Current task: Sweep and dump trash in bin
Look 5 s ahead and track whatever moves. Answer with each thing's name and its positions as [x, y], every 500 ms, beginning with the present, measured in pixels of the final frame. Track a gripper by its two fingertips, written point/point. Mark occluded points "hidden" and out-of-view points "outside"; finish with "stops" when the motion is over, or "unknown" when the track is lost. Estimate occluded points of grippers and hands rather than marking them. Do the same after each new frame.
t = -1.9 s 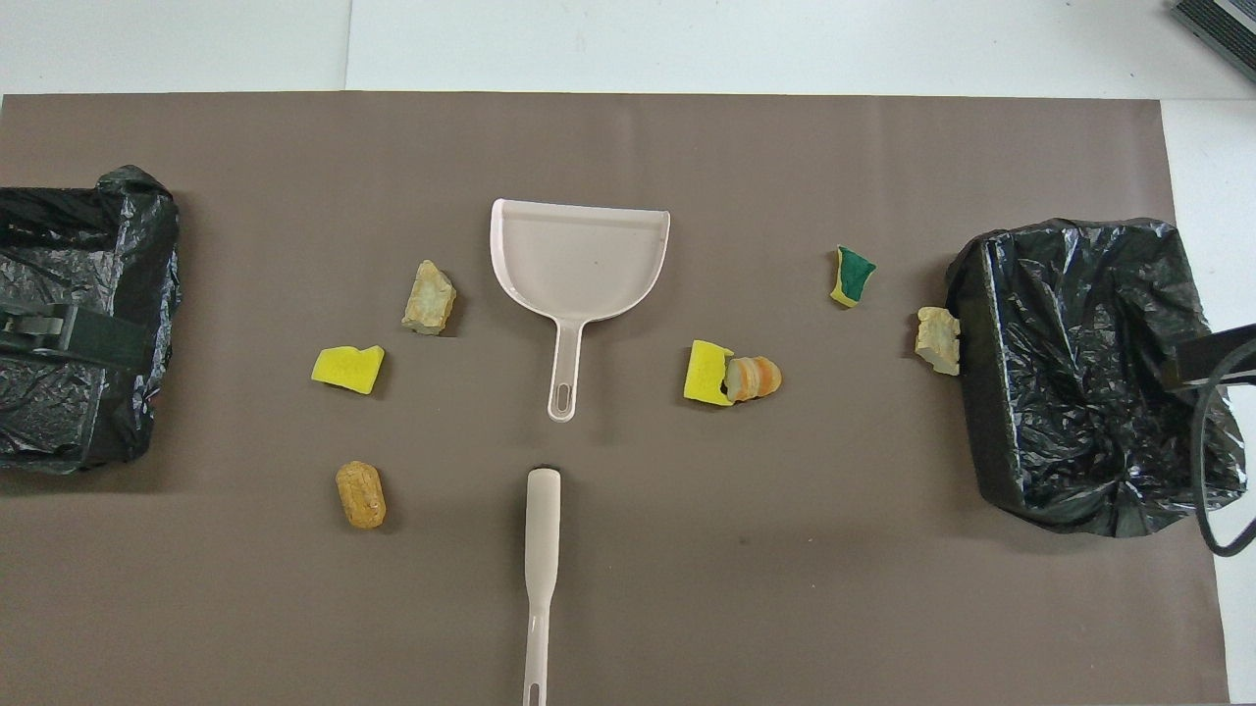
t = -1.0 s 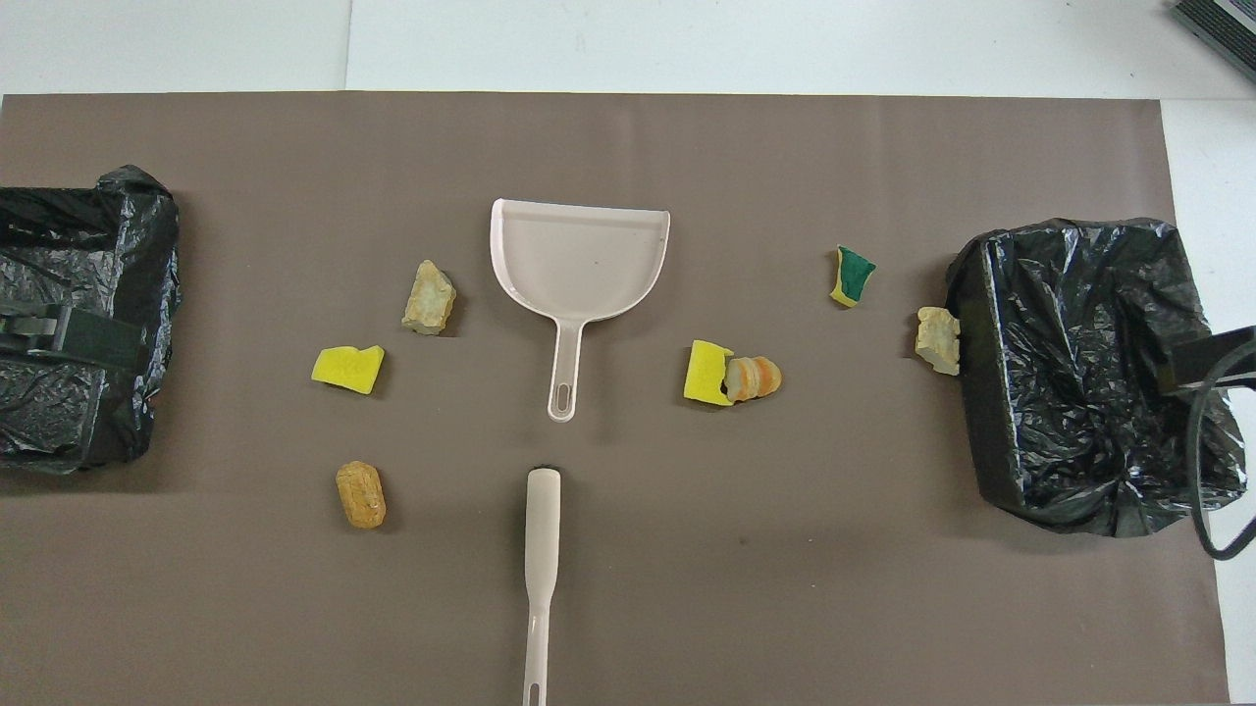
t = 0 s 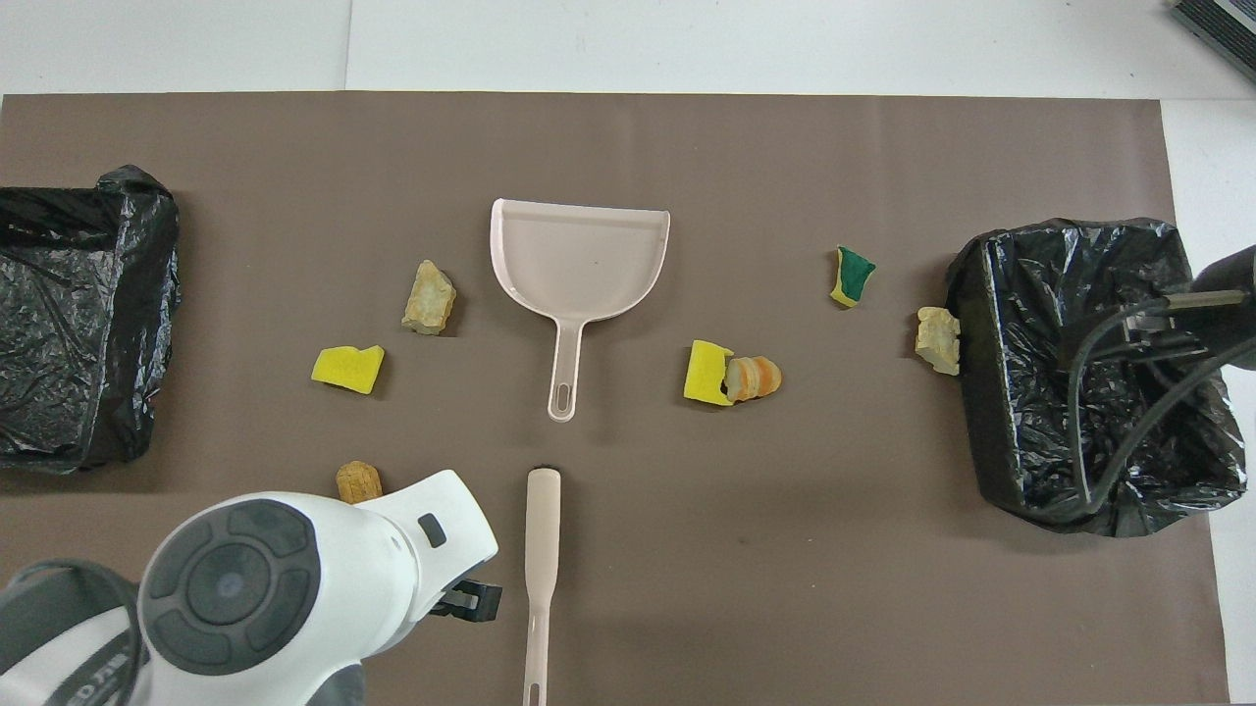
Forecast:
beige hand brush: [542, 578] [542, 578] [542, 578] [542, 577] [527, 554] [415, 503] [315, 465] [238, 407] [221, 373] [271, 300] [314, 255]
robot's left gripper: [465, 588]/[371, 568] [531, 623]/[450, 607] [563, 638]/[494, 626] [548, 631]/[517, 627] [549, 611]/[528, 609] [426, 543]/[404, 545] [333, 518]/[311, 522] [259, 454]/[238, 458] [225, 422]/[204, 421] [260, 346]/[241, 338] [275, 294]/[261, 279]
robot's right gripper: [1176, 353]/[1068, 357] [958, 303]/[871, 304] [795, 322]/[716, 310] [745, 338]/[669, 322] [744, 332]/[668, 314] [711, 339]/[635, 323] [631, 362]/[556, 355] [604, 368]/[535, 367] [597, 367]/[546, 366] [580, 371]/[555, 371] [588, 350]/[562, 352]

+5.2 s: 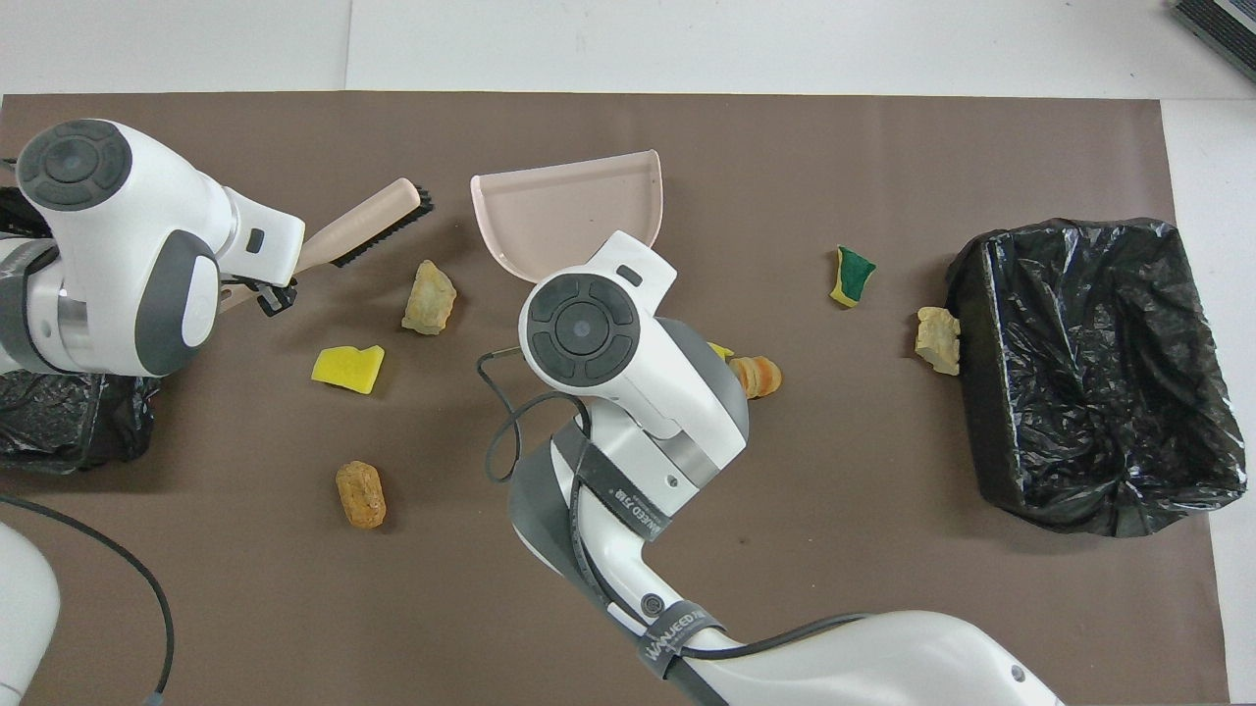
beige dustpan: [575, 229] [583, 257] [588, 311] [597, 357] [589, 372] [581, 379] stops
beige hand brush: [330, 243] [353, 259] [345, 296] [322, 339] [272, 361] [227, 390] [274, 404] [377, 423] [461, 448] [514, 473] [425, 512]
yellow sponge piece: [347, 367] [347, 367] [347, 367] [347, 367] [347, 367] [347, 367] [358, 365] [429, 363] [510, 377] [576, 397] [559, 410]
pale bread chunk: [430, 298] [430, 302] [429, 340] [432, 369] [432, 369] [432, 369] [434, 367] [472, 369] [545, 384] [610, 398] [606, 396]
robot's left gripper: [286, 280]/[276, 263] [305, 271]/[303, 252] [291, 310]/[291, 291] [252, 354]/[250, 333] [218, 410]/[205, 393] [209, 439]/[186, 433] [269, 449]/[247, 446] [380, 468]/[360, 465] [477, 492]/[457, 487] [515, 517]/[494, 512] [434, 559]/[410, 559]
robot's right gripper: [605, 334]/[579, 338] [655, 338]/[632, 352] [700, 344]/[689, 366] [712, 353]/[708, 378] [700, 357]/[699, 382] [690, 353]/[692, 378] stops

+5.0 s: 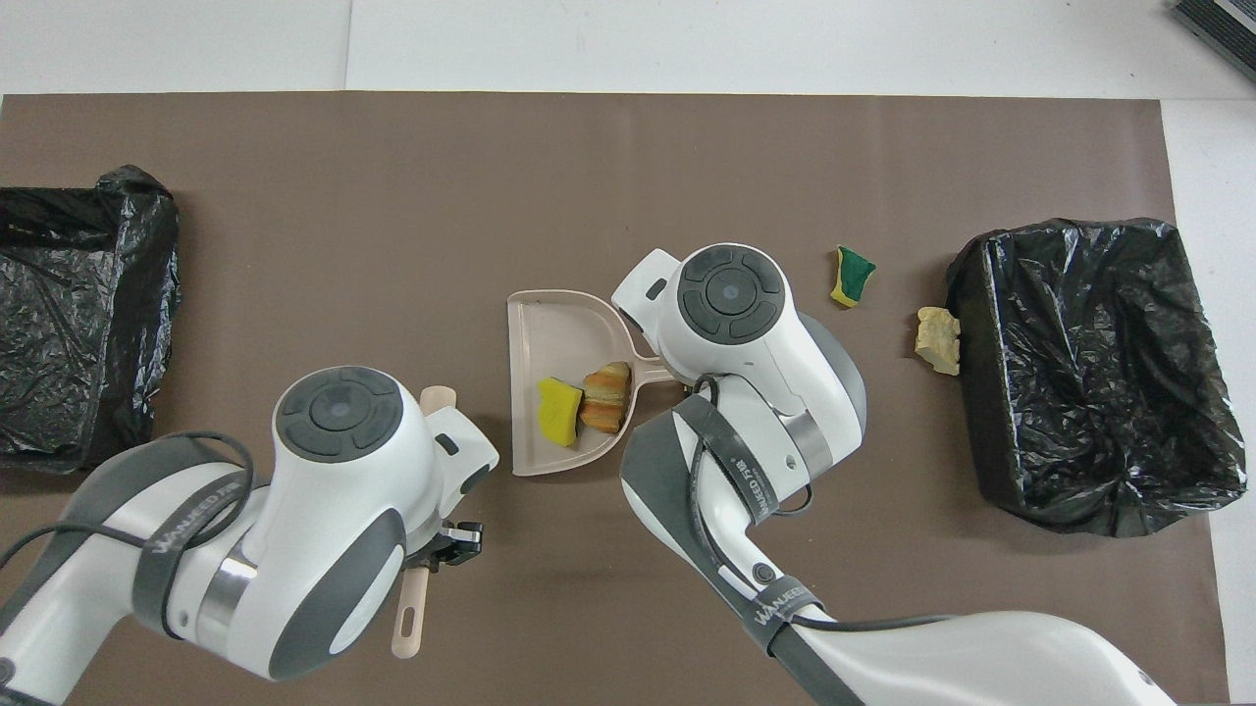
beige dustpan: [579, 380] [577, 379] [577, 378] [577, 378] [577, 378] [581, 377] [588, 374] [592, 368] [666, 335] [769, 291] [964, 299]
beige hand brush: [426, 512] [322, 576] [323, 558] [413, 482] [492, 440] [523, 434] [516, 448] [488, 467] [505, 531] [547, 616] [575, 654]
yellow sponge piece: [559, 410] [559, 410] [559, 410] [559, 410] [559, 410] [572, 403] [578, 402] [581, 397] [654, 367] [757, 328] [954, 334]
pale bread chunk: [606, 396] [605, 394] [605, 394] [605, 394] [605, 394] [608, 393] [613, 390] [618, 385] [692, 353] [796, 314] [988, 319]
golden brown nugget: hidden [361, 494] [366, 490] [445, 429] [516, 372] [550, 357] [555, 358] [556, 355] [628, 322] [729, 279] [916, 285]
robot's left gripper: [434, 559]/[410, 559] [340, 620]/[315, 628] [360, 592]/[340, 604] [455, 510]/[438, 522] [525, 476]/[507, 484] [549, 468]/[530, 472] [530, 503]/[509, 504] [502, 507]/[480, 507] [468, 578]/[444, 578] [550, 683]/[528, 685] outside
robot's right gripper: [689, 353]/[690, 377] [686, 347]/[689, 371] [687, 347]/[690, 371] [686, 348]/[689, 372] [687, 348]/[690, 372] [690, 347]/[693, 372] [696, 345]/[699, 369] [701, 341]/[703, 366] [741, 300]/[744, 325] [887, 253]/[890, 279] [1114, 250]/[1121, 278]

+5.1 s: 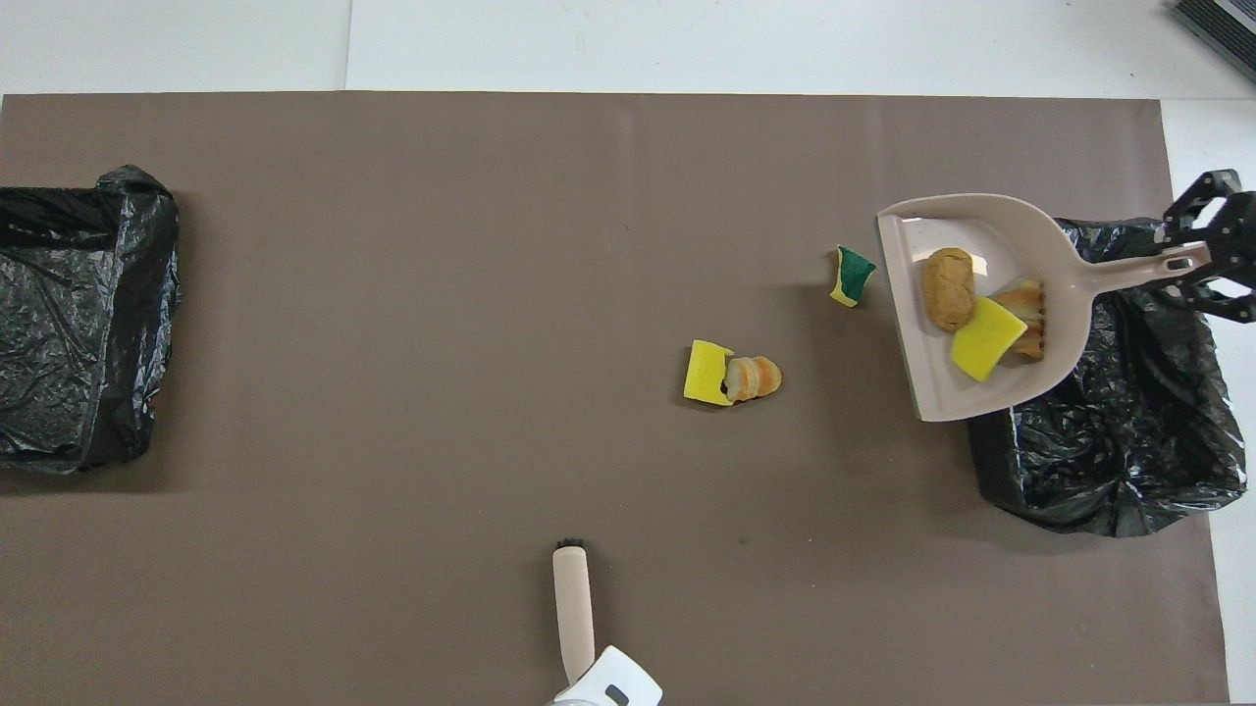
beige dustpan: [997, 302] [1170, 345] [1218, 359] [1239, 390] [1176, 361] [1046, 324] [833, 276] [684, 249] [612, 254] [591, 261] [591, 263]
yellow sponge piece: [987, 337] [1149, 379] [1168, 390] [1111, 422] hidden hidden hidden [1148, 406] stops
pale bread chunk: [1020, 322] [1190, 363] [1213, 369] [1127, 378] hidden hidden hidden [1136, 361] stops
golden brown nugget: [948, 288] [1111, 328] [1142, 338] [1068, 375] hidden hidden [1071, 375] stops
robot's left gripper: outside outside [609, 686]/[556, 687] [578, 602]/[495, 599] [453, 456]/[354, 451] [258, 413]/[143, 404] [207, 384]/[90, 379] [189, 380]/[74, 364] [180, 377]/[64, 357] [184, 377]/[69, 356] [185, 360]/[70, 339]
robot's right gripper: [1147, 254]/[1154, 282] outside outside outside outside [1228, 317]/[1225, 350] [946, 324]/[932, 349] [761, 328]/[738, 341] [617, 369]/[593, 372] [610, 367]/[561, 365] [607, 440]/[527, 435]

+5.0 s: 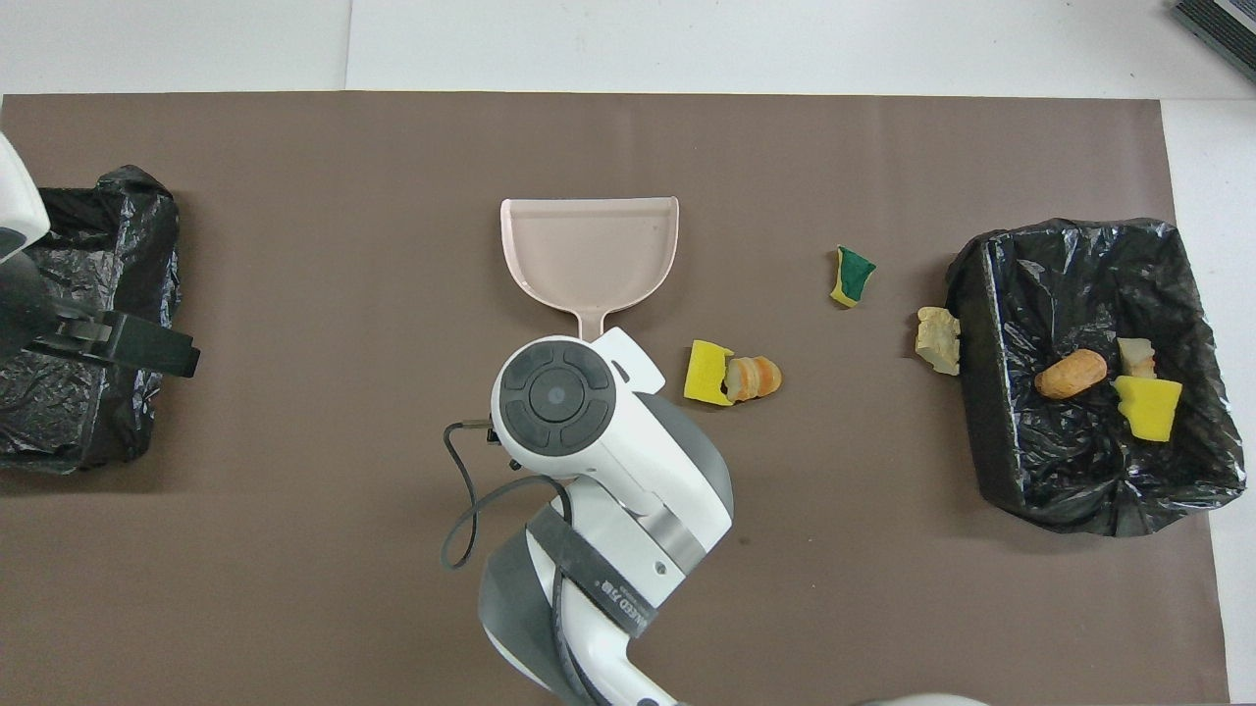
beige dustpan: [591, 263] [591, 263] [591, 263] [591, 263] [591, 263] [591, 263] [590, 258] [564, 234] [545, 289] [541, 350] [547, 387]
beige hand brush: [575, 649] [575, 649] [575, 649] [575, 649] [575, 649] [584, 649] [631, 627] [738, 556] [875, 448] [946, 393] [908, 385]
bread chunk with orange crust: [938, 339] [938, 339] [938, 339] [938, 339] [938, 339] [938, 339] [938, 339] [938, 339] [938, 339] [936, 338] [910, 338]
robot's left gripper: [185, 360]/[70, 339] [280, 303]/[177, 278] [472, 317]/[387, 298] [582, 333]/[504, 322] [608, 324]/[534, 320] [617, 327]/[552, 326] [595, 322]/[570, 322] [546, 306]/[522, 299] [493, 348]/[474, 330] [470, 380]/[461, 356] [475, 427]/[469, 402]
robot's right gripper: [607, 440]/[527, 435] [603, 601]/[521, 601] [619, 697]/[540, 693] outside outside outside [643, 704]/[621, 702] [758, 625]/[735, 625] [907, 499]/[884, 501] [978, 444]/[956, 445] [913, 459]/[893, 460]

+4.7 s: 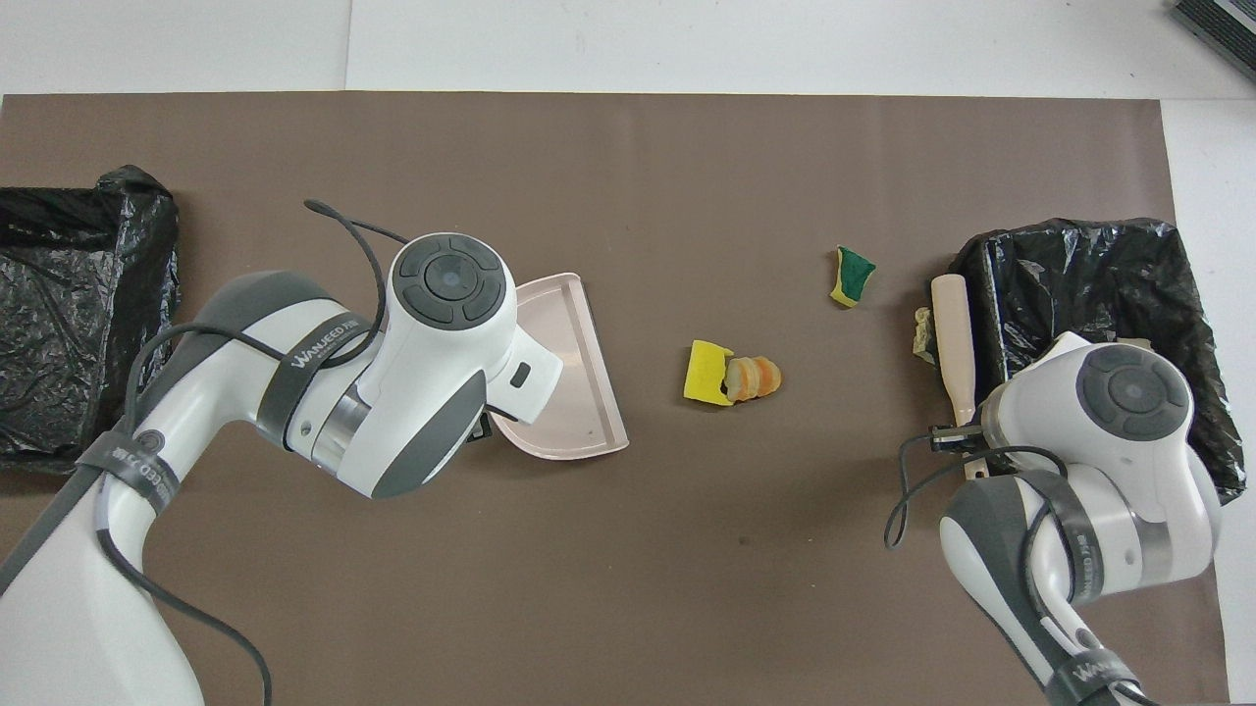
beige dustpan: [538, 375] [553, 395] [563, 408] [563, 408] [563, 410] [562, 413] [561, 414] [560, 414] [552, 405] [546, 400] [544, 395]
beige hand brush: [962, 382] [872, 387] [848, 378] [916, 348] [904, 351] [828, 372] [714, 410] [622, 449] [642, 459] [676, 438] [713, 422]
notched yellow sponge piece: [706, 373] [706, 373] [706, 373] [706, 373] [706, 373] [683, 371] [606, 351] [532, 361] [526, 361] [517, 356] [513, 352]
striped croissant piece: [754, 378] [754, 378] [754, 378] [754, 378] [754, 378] [727, 382] [633, 389] hidden [528, 402] [517, 398] [514, 395]
green and yellow sponge piece: [852, 277] [843, 281] [838, 284] [838, 284] [827, 289] [764, 301] [658, 326] [570, 359] [576, 359] [628, 336] [634, 333]
bread chunk with orange crust: [934, 337] [894, 339] [867, 339] [867, 339] [858, 339] [789, 352] [675, 388] [578, 424] [565, 431] [551, 428] [549, 422]
robot's left gripper: [466, 406]/[460, 381] [482, 431]/[477, 406] [489, 433]/[484, 408] [487, 436]/[482, 411] [485, 439]/[480, 415] [481, 444]/[476, 419] [479, 444]/[474, 419] [478, 446]/[472, 421] [472, 430]/[468, 405] [459, 422]/[457, 398] [457, 421]/[454, 396]
robot's right gripper: [978, 441]/[956, 442] [859, 472]/[838, 473] [865, 444]/[843, 445] [958, 401]/[938, 407] [950, 398]/[932, 406] [861, 422]/[843, 427] [735, 472]/[716, 476] [638, 520]/[619, 523] [658, 526]/[638, 528] [706, 510]/[685, 513] [733, 494]/[712, 498]

